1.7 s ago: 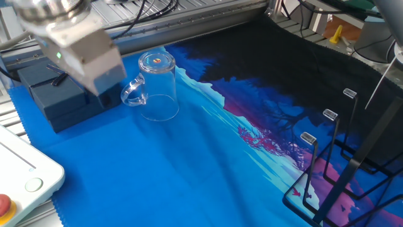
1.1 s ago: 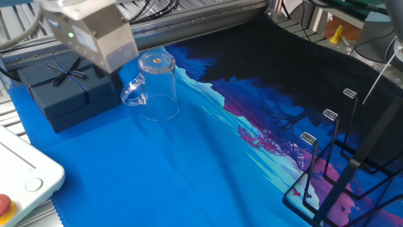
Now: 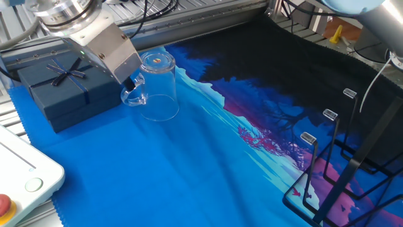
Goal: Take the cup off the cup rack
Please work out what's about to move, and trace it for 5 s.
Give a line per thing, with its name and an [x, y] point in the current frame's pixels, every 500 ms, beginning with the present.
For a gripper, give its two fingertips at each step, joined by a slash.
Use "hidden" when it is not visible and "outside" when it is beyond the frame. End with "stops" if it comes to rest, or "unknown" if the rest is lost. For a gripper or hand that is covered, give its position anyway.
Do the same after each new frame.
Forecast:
clear glass mug: [156, 86] [156, 86] [156, 86] [156, 86] [156, 86] [156, 86] [156, 86] [156, 86] [156, 86] [164, 82] [173, 77]
gripper: [118, 78]/[132, 90] [116, 81]/[130, 93] [109, 87]/[124, 99] [81, 106]/[97, 118] [74, 110]/[91, 122] [79, 106]/[96, 118] [81, 104]/[98, 115] [100, 89]/[117, 100] [130, 75]/[147, 85] [151, 63]/[168, 73] [171, 52]/[188, 60]

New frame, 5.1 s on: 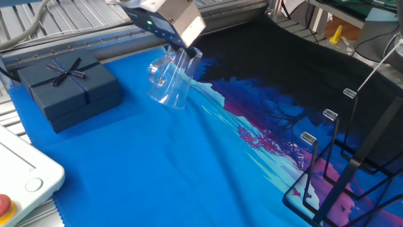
clear glass mug: [174, 76] [158, 70] [145, 66] [135, 64] stops
gripper: [176, 49]/[193, 57] [171, 49]/[187, 60] [168, 50]/[184, 63] [155, 48]/[170, 61] [117, 40]/[129, 50] [112, 47]/[125, 59] [112, 60]/[125, 73] [123, 64]/[136, 77] [128, 60]/[141, 73] [128, 61]/[141, 73] [128, 64]/[140, 76]

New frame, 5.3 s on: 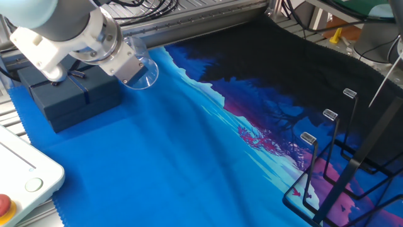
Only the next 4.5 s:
gripper: [128, 66]/[140, 78] [126, 64]/[137, 76] [123, 59]/[135, 71] [121, 56]/[133, 68] [122, 58]/[134, 71] [116, 55]/[127, 68] [111, 52]/[120, 65] [109, 53]/[119, 65] [106, 53]/[116, 66] [104, 54]/[113, 67]

